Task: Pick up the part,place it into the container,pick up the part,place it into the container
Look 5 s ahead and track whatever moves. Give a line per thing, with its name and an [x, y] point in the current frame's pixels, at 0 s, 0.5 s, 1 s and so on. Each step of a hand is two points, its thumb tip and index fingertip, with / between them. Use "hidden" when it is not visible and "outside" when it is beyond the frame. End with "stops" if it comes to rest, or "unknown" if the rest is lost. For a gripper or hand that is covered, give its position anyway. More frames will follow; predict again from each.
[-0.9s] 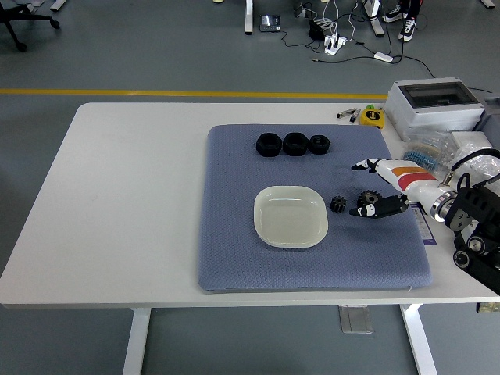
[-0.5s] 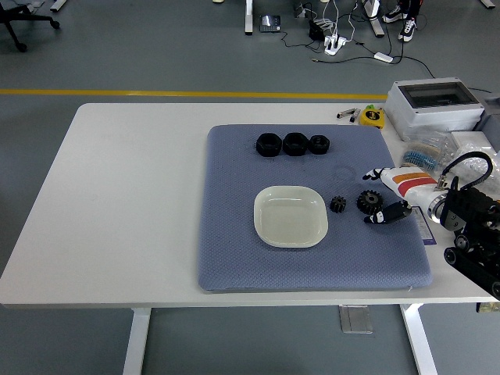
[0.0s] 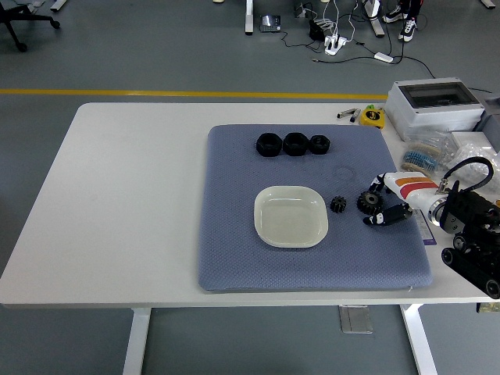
large black gear: [370, 202] [369, 201] [367, 192] [343, 184] [292, 209] [292, 230] stops
white five-fingered robot hand: [364, 220]/[370, 191] [363, 214]/[372, 190] [360, 204]/[370, 181] [336, 197]/[346, 173] [288, 223]/[293, 197] [291, 236]/[273, 173] [325, 202]/[323, 158] [329, 210]/[332, 177] [332, 215]/[340, 193] [331, 215]/[341, 198] [328, 210]/[342, 202]

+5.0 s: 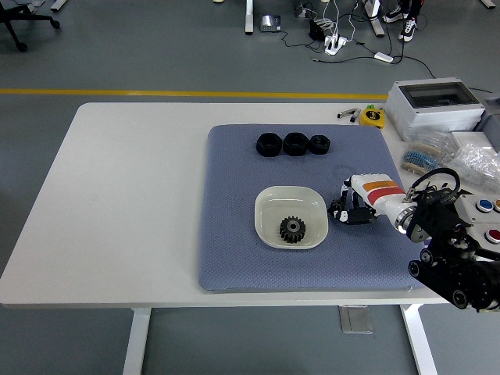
small black gear: [337, 207] [337, 200] [313, 201] [289, 213] [277, 222] stops
white five-fingered robot hand: [328, 210]/[342, 202] [327, 203]/[344, 195] [303, 205]/[319, 196] [281, 216]/[294, 207] [277, 226]/[284, 212] [287, 206]/[292, 189] [311, 179]/[318, 165] [365, 166]/[359, 149] [410, 137]/[391, 128] [424, 126]/[403, 127] [426, 132]/[403, 133]

